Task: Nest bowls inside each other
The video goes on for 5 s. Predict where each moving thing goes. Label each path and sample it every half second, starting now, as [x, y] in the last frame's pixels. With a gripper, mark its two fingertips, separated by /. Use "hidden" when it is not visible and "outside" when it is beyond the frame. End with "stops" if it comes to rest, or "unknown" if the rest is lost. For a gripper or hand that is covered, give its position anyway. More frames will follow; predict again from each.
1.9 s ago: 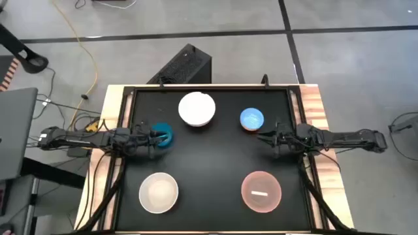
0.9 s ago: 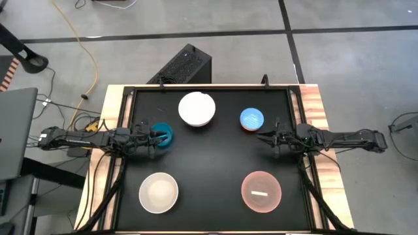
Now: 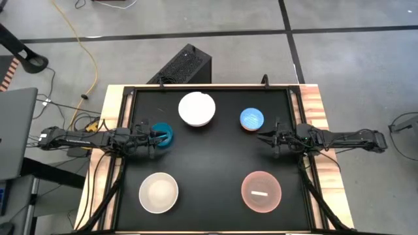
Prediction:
translucent pink bowl: [261, 192] [261, 192] [261, 192] [261, 192] [261, 192] [261, 192] [261, 193] [239, 182] [206, 140] [200, 117] [196, 105]
right gripper: [257, 137]/[257, 133] [257, 137]/[257, 133] [259, 129]/[259, 125] [247, 140]/[247, 135] [244, 154]/[242, 148] [246, 171]/[241, 165] [246, 185]/[241, 180] [235, 168]/[233, 164] [215, 124]/[214, 120] [207, 104]/[209, 101] [203, 94]/[205, 89]

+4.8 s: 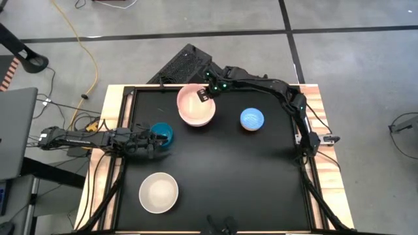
right gripper: [203, 93]/[205, 89] [202, 97]/[205, 90] [200, 103]/[203, 95] [199, 109]/[201, 102] [197, 116]/[198, 109] [197, 119]/[197, 112] [197, 118]/[198, 111] [198, 117]/[199, 110] [199, 116]/[200, 109] [194, 130]/[194, 122] [185, 154]/[184, 145]

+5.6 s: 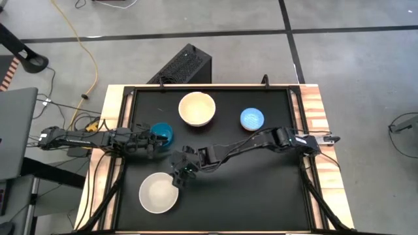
beige bowl: [159, 193] [161, 190] [163, 188] [175, 181] [183, 145] [190, 107] [192, 101] [195, 103] [196, 104] stops
right gripper: [175, 183]/[171, 173] [176, 183]/[173, 176] [176, 182]/[175, 178] [180, 166]/[179, 163] [190, 130]/[190, 126] [199, 94]/[200, 90] [201, 90]/[203, 86] [202, 93]/[204, 89] [203, 94]/[205, 90] [202, 96]/[204, 91] [203, 98]/[206, 91]

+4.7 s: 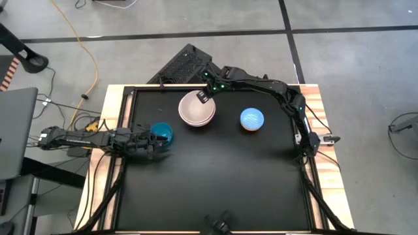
right gripper: [202, 97]/[204, 91] [204, 99]/[208, 91] [202, 102]/[206, 95] [201, 106]/[204, 98] [189, 117]/[190, 110] [185, 124]/[186, 117] [185, 125]/[186, 117] [216, 109]/[218, 100] [233, 110]/[236, 100] [247, 114]/[250, 105] [253, 113]/[254, 109]

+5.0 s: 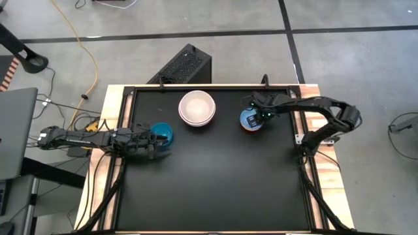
small light blue bowl: [251, 119] [241, 115] [202, 110] [195, 104] stops
small teal bowl: [161, 135] [161, 135] [161, 135] [161, 135] [161, 135] [161, 135] [161, 135] [161, 135] [161, 135] [161, 135] [147, 118]
right gripper: [253, 113]/[254, 109] [245, 108]/[246, 104] [207, 102]/[208, 99] [197, 97]/[198, 93] [197, 99]/[199, 95] [197, 100]/[200, 92] [191, 112]/[194, 103] [178, 144]/[178, 134] [174, 148]/[174, 138] [171, 150]/[170, 140] [165, 151]/[164, 141]

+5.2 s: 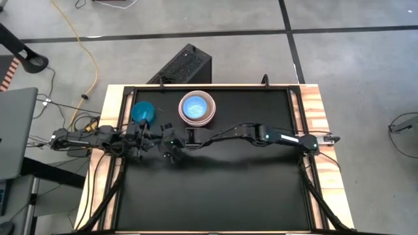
small teal bowl: [142, 113] [142, 113] [142, 113] [142, 113] [146, 115] [149, 117] [166, 140] [175, 154] [179, 161] [181, 159] [183, 156]
left gripper: [161, 140]/[162, 135] [163, 135]/[163, 130] [161, 125]/[161, 114] [162, 119]/[153, 105] [162, 121]/[151, 109] [162, 127]/[153, 114] [184, 149]/[171, 134] [190, 170]/[179, 148] [187, 183]/[180, 156] [181, 174]/[177, 153] [175, 164]/[173, 151]
right gripper: [163, 151]/[162, 141] [183, 142]/[183, 131] [207, 138]/[207, 126] [222, 141]/[222, 129] [222, 141]/[222, 129] [222, 140]/[222, 128] [219, 143]/[219, 131] [210, 155]/[208, 144] [200, 168]/[197, 157] [196, 168]/[193, 156] [192, 167]/[190, 155]

